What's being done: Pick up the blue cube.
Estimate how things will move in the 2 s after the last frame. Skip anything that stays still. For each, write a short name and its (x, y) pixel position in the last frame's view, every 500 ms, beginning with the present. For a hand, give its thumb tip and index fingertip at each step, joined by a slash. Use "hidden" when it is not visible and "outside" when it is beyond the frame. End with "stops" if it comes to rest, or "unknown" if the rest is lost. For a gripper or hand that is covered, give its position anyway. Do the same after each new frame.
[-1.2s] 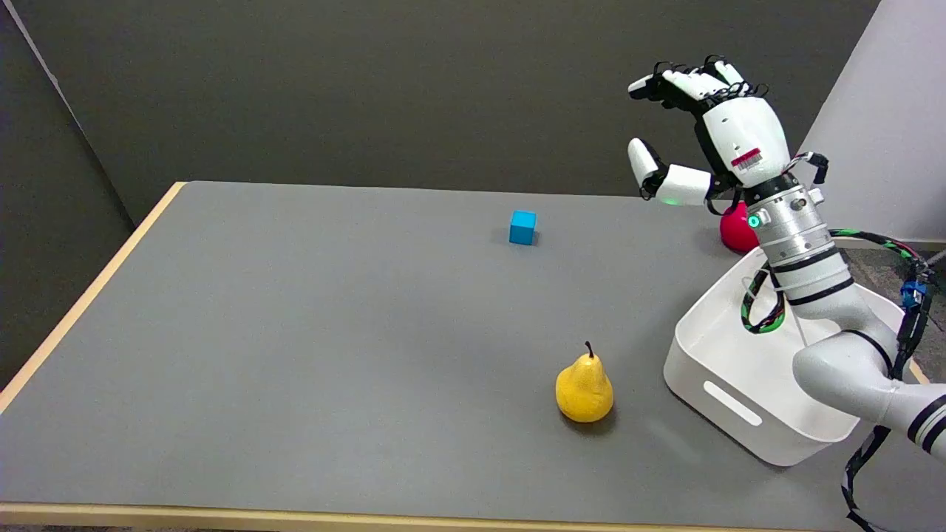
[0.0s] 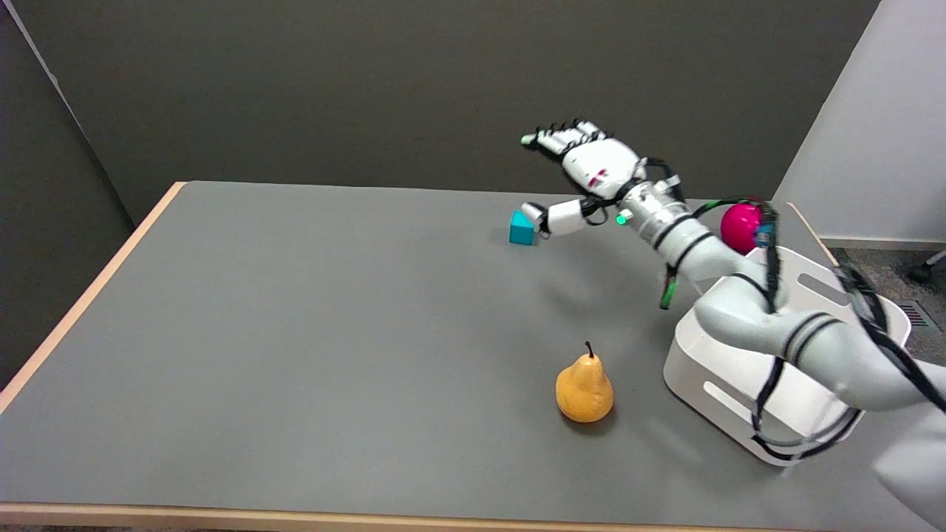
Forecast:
robot hand: (526, 208)/(523, 142) (504, 238)/(506, 186) (510, 244)/(503, 202) (510, 248)/(506, 212) (510, 251)/(508, 220)

